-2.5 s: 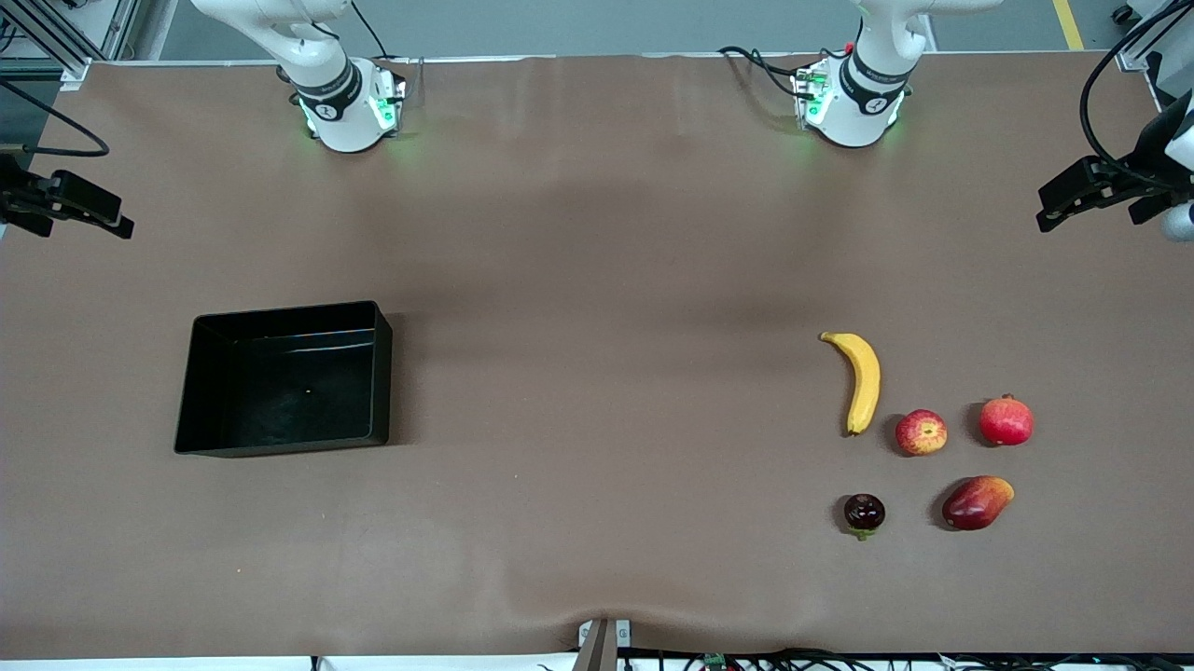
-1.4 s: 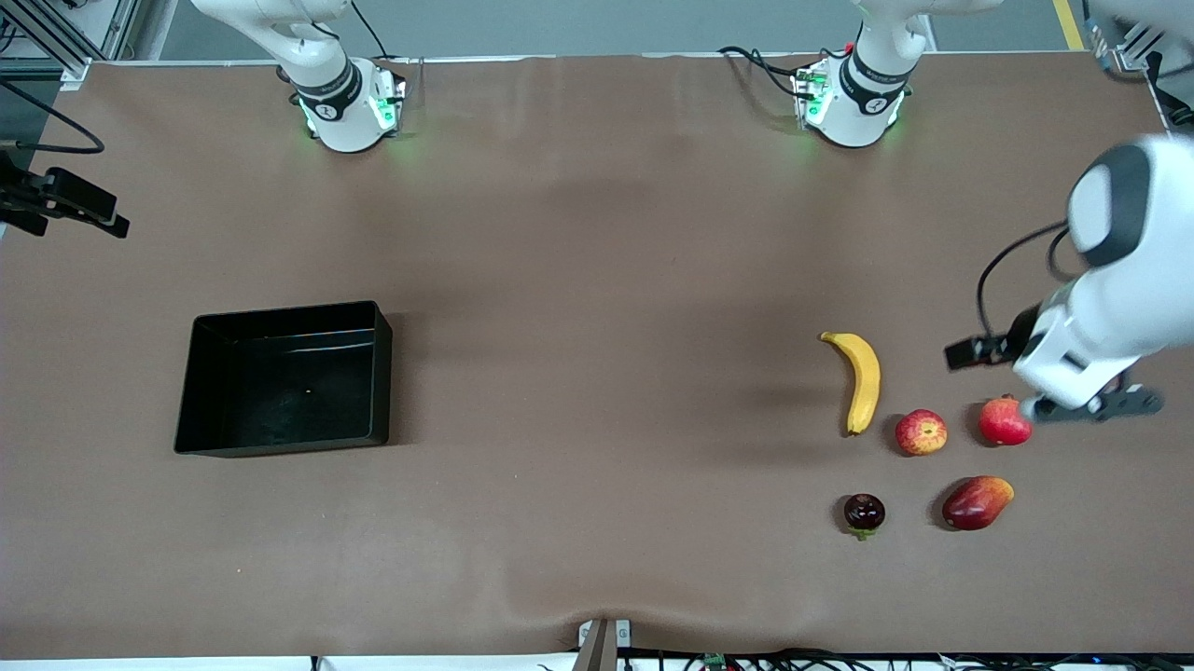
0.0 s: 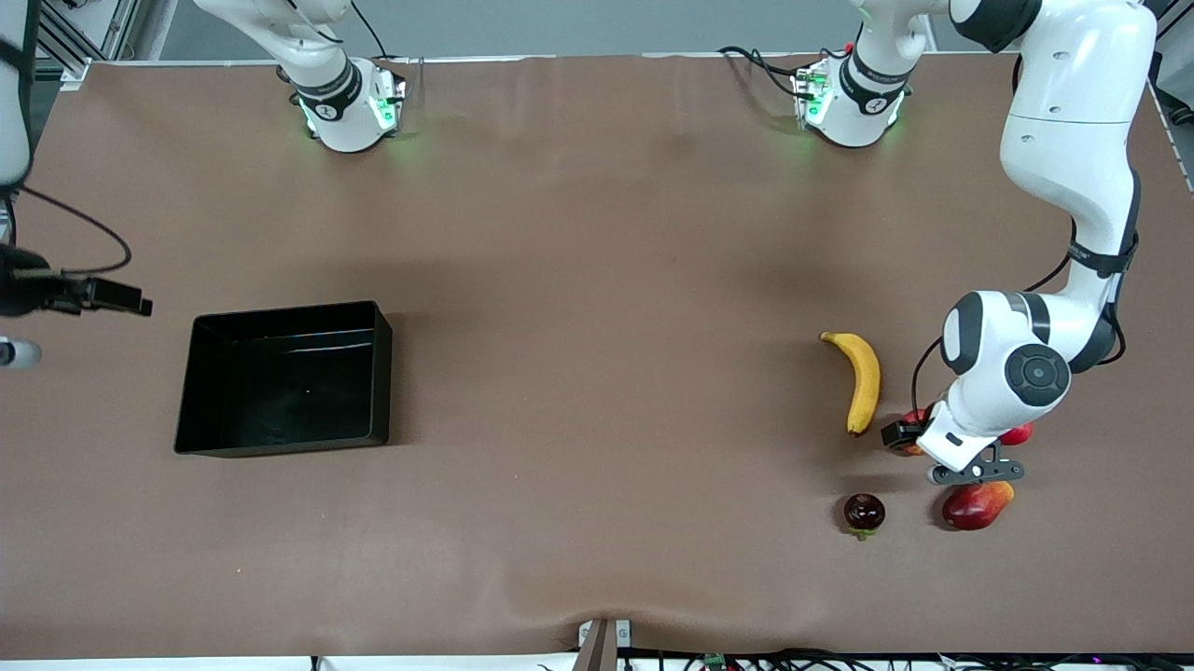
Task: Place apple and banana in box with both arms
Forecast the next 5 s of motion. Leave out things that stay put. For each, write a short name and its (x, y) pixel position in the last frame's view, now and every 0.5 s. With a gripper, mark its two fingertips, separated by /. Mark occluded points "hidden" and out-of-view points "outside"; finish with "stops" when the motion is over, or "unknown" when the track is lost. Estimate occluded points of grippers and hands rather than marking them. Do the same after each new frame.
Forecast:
black box: (285, 378) (285, 378) (285, 378) (285, 378) (286, 377) (288, 375) (306, 389) (401, 385) (531, 361) (608, 347) (648, 349)
red-yellow apple: (920, 432) (916, 429) (919, 422) (925, 410) (916, 400) (924, 399) (938, 388) (937, 380) (885, 361) (801, 338) (752, 332)
robot's left gripper: (893, 444)/(945, 440) (890, 436)/(933, 433) (895, 423)/(939, 421) (900, 414)/(946, 412) (892, 403)/(939, 401) (898, 403)/(947, 399) (908, 396)/(957, 387) (908, 389)/(956, 379) (857, 369)/(905, 359) (771, 344)/(819, 335) (729, 348)/(772, 335)
robot's right gripper: (83, 307)/(148, 308) (111, 372)/(167, 363) (157, 407)/(207, 392) (162, 406)/(205, 392) (191, 395)/(205, 391) (203, 396)/(205, 395) (220, 408)/(222, 408) (315, 396)/(318, 396) (443, 359)/(445, 359) (517, 348)/(520, 348) (565, 342)/(567, 342)

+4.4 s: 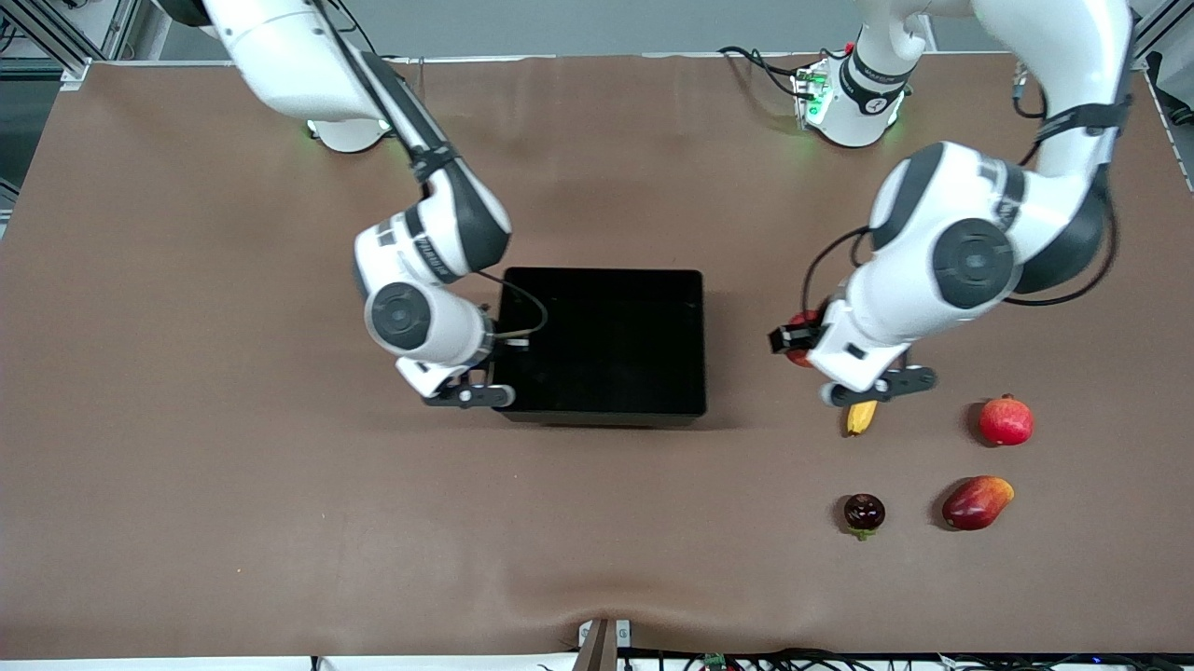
black box: (601, 347) (641, 349) (663, 353) stops
red-yellow apple: (810, 339) (761, 333) (722, 333) hidden hidden hidden hidden (692, 343) stops
robot's left gripper: (784, 347)/(831, 338) (739, 348)/(782, 337) (696, 345)/(736, 329) (687, 353)/(724, 336) (685, 353)/(720, 336) (677, 353)/(711, 334) (673, 361)/(716, 338) (764, 382)/(815, 355) (884, 394)/(935, 375) (868, 387)/(914, 377) (860, 375)/(893, 373)
robot's right gripper: (503, 348)/(506, 348) (560, 342)/(562, 342) (570, 350)/(573, 350) (571, 354)/(578, 355) (556, 361)/(593, 363) (539, 365)/(590, 368) (464, 340)/(522, 347) (307, 296)/(366, 308) (172, 283)/(237, 290) (105, 271)/(177, 271) (83, 269)/(152, 267)

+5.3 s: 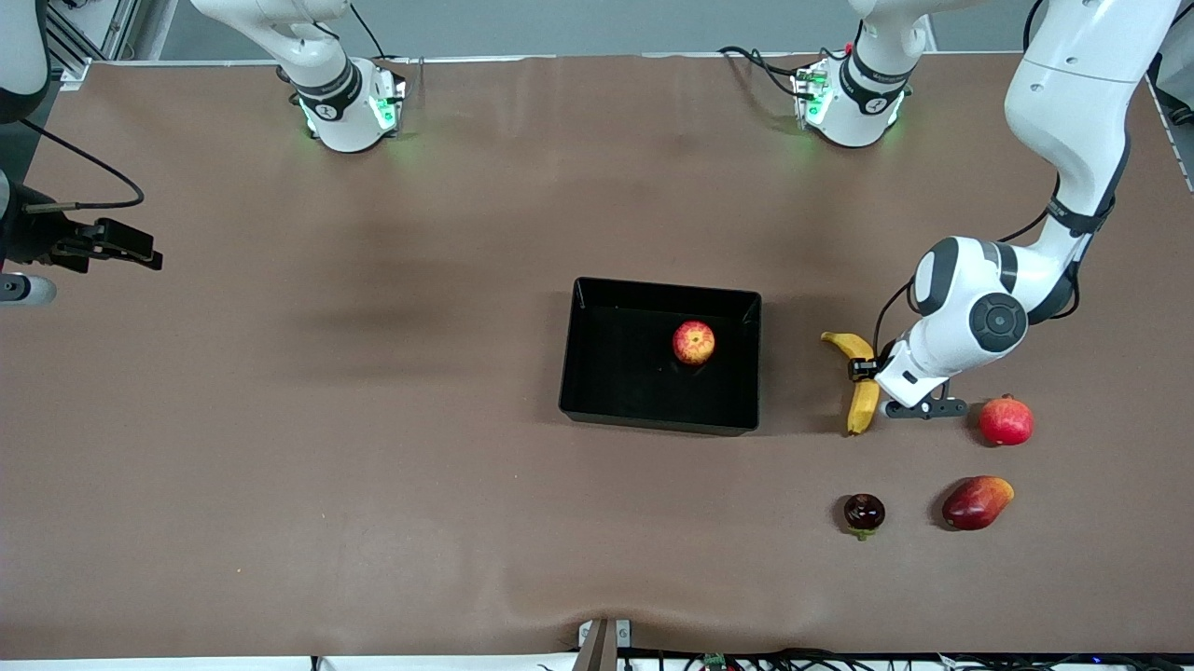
yellow banana: (858, 378) (846, 376) (804, 355) (721, 339) (650, 344) (631, 353) (627, 358) stops
robot's left gripper: (855, 377)/(884, 376) (856, 375)/(877, 375) (835, 352)/(859, 352) (712, 335)/(734, 329) (638, 343)/(659, 336) (633, 346)/(653, 340) (617, 356)/(637, 351) (616, 368)/(650, 358) (646, 401)/(698, 385) (775, 396)/(835, 371) (888, 352)/(957, 325)

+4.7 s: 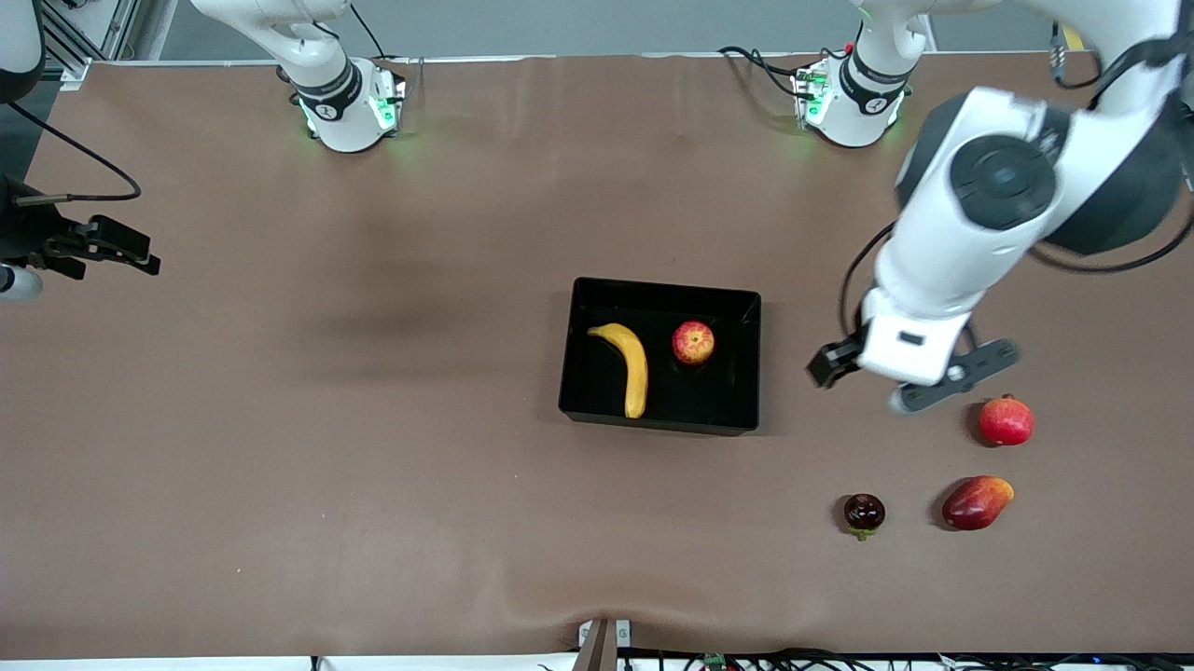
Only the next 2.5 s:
robot's left gripper: (826, 382)/(887, 352) (922, 332)/(996, 307) (996, 276)/(1082, 262) (1040, 232)/(1126, 228) (1041, 203)/(1130, 201) (1009, 205)/(1093, 204)

